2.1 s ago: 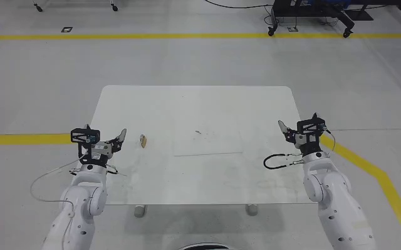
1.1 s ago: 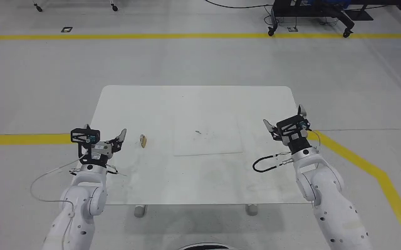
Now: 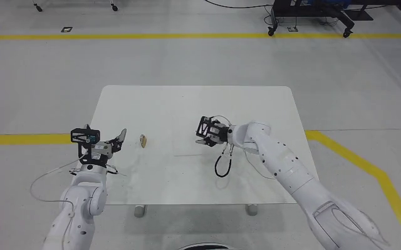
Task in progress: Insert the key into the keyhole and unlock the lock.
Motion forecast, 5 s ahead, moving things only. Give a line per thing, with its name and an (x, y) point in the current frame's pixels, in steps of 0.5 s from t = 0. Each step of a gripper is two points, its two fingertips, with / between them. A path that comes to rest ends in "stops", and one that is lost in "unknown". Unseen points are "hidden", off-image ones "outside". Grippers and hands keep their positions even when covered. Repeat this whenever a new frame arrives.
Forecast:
small silver key: (199, 132) (199, 132) (197, 131) (197, 127) (203, 119) (195, 121) (188, 123) (185, 123) stops
robot's left gripper: (88, 126)/(129, 130) (88, 126)/(129, 130) (88, 126)/(129, 130) (88, 126)/(129, 130) (88, 126)/(129, 130) (125, 127)/(150, 142) (169, 128)/(165, 142) (170, 126)/(167, 137) (169, 126)/(164, 139) (182, 124)/(178, 135) (184, 124)/(183, 127)
robot's right gripper: (197, 144)/(204, 120) (197, 137)/(199, 128) (197, 131)/(197, 130) (192, 124)/(192, 124) (203, 118)/(204, 118) (202, 121)/(202, 120) (187, 121)/(187, 121) (186, 122)/(186, 122) (186, 122)/(186, 122) (186, 124)/(186, 123) (183, 126)/(182, 126)

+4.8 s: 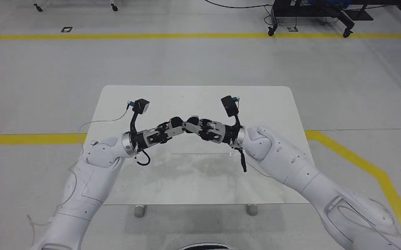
small silver key: (184, 125) (183, 123) (180, 123) (184, 131) (186, 135) (187, 131) (200, 118) stops
brass padlock: hidden hidden hidden hidden hidden hidden (143, 141) (143, 141) (146, 141) (148, 140) (156, 132)
robot's left gripper: (183, 122)/(180, 129) (183, 126)/(183, 126) (179, 125)/(179, 125) (181, 135)/(181, 135) (184, 136)/(184, 137) (182, 132)/(182, 135) (136, 126)/(148, 137) (125, 134)/(153, 139) (138, 137)/(148, 139) (149, 134)/(149, 134) (161, 121)/(161, 121)
robot's right gripper: (185, 125)/(185, 125) (184, 124)/(184, 123) (187, 126)/(187, 121) (190, 134)/(190, 127) (186, 134)/(186, 131) (186, 129)/(186, 129) (202, 116)/(202, 116) stops

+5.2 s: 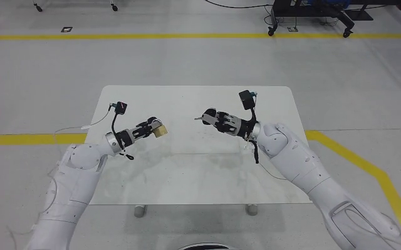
small silver key: (200, 118) (205, 101) (207, 98) (193, 105) (191, 110) (191, 120) (193, 127) (194, 133) (193, 134) stops
brass padlock: (159, 129) (168, 127) (167, 126) (174, 130) (177, 130) (179, 131) (182, 131) stops
robot's left gripper: (161, 121)/(161, 121) (173, 121)/(173, 120) (172, 120)/(172, 120) (181, 127)/(181, 127) (183, 126)/(183, 126) (184, 127)/(185, 127) (188, 128)/(188, 127) (190, 129)/(190, 129) stops
robot's right gripper: (202, 116)/(202, 116) (208, 98)/(208, 98) (210, 96)/(210, 96) (194, 104)/(194, 103) (192, 106)/(192, 106) (191, 121)/(191, 121) (194, 134)/(194, 134) stops

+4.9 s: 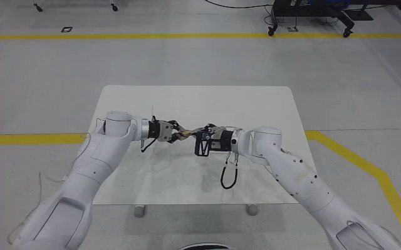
small silver key: (191, 134) (191, 134) (191, 135) (191, 135) (191, 135) (192, 136) (192, 136) (191, 136) (190, 133) (189, 127) (189, 122)
brass padlock: (184, 132) (184, 133) (184, 133) (184, 133) (185, 132) (187, 132) (187, 132) (187, 133) (186, 130) (184, 124) (183, 119)
robot's left gripper: (189, 131)/(190, 131) (190, 132)/(190, 131) (190, 132)/(190, 132) (188, 131)/(188, 130) (191, 131)/(191, 130) (192, 130)/(192, 129) (192, 131)/(192, 130) (191, 131)/(191, 131) (190, 132)/(190, 132) (189, 132)/(189, 132) (186, 123)/(186, 122)
robot's right gripper: (192, 134)/(192, 134) (191, 135)/(192, 135) (190, 136)/(190, 136) (191, 135)/(191, 135) (193, 135)/(193, 135) (195, 139)/(195, 138) (195, 137)/(195, 136) (194, 136)/(194, 136) (191, 137)/(191, 137) (191, 137)/(191, 136) (191, 155)/(194, 118)

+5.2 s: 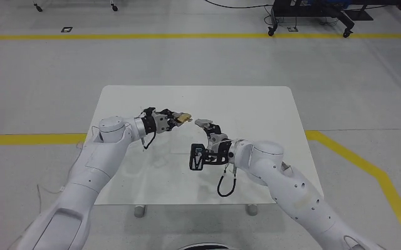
small silver key: (189, 119) (190, 118) (197, 131) (197, 132) (197, 133) (189, 121) (192, 122) (195, 122) (196, 122) (198, 121) (200, 118)
brass padlock: (182, 117) (183, 113) (190, 124) (191, 126) (191, 127) (184, 116) (187, 116) (190, 116) (192, 116) (193, 115) (194, 112)
robot's left gripper: (184, 114)/(184, 114) (183, 108)/(183, 108) (191, 118)/(191, 118) (192, 120)/(192, 120) (195, 125)/(195, 125) (183, 111)/(183, 111) (188, 109)/(188, 109) (192, 110)/(192, 110) (193, 111)/(193, 111) (194, 110)/(194, 110) (195, 105)/(195, 105)
robot's right gripper: (194, 145)/(196, 129) (200, 149)/(199, 140) (199, 142)/(199, 142) (197, 142)/(197, 142) (199, 142)/(199, 142) (202, 152)/(201, 124) (200, 149)/(203, 113) (196, 134)/(196, 126) (198, 131)/(198, 121) (198, 122)/(198, 122) (201, 116)/(201, 116)

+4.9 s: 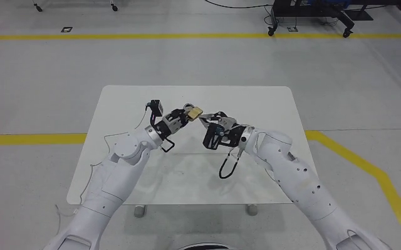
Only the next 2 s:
small silver key: (200, 117) (200, 121) (200, 126) (199, 131) (199, 136)
brass padlock: (194, 112) (194, 114) (195, 118) (195, 124) (195, 130)
robot's left gripper: (194, 106)/(194, 106) (193, 104)/(193, 104) (189, 111)/(189, 111) (194, 126)/(195, 126) (169, 112)/(188, 102)
robot's right gripper: (199, 117)/(199, 116) (206, 117)/(206, 116) (217, 130)/(235, 96) (216, 133)/(238, 94) (216, 133)/(238, 94)

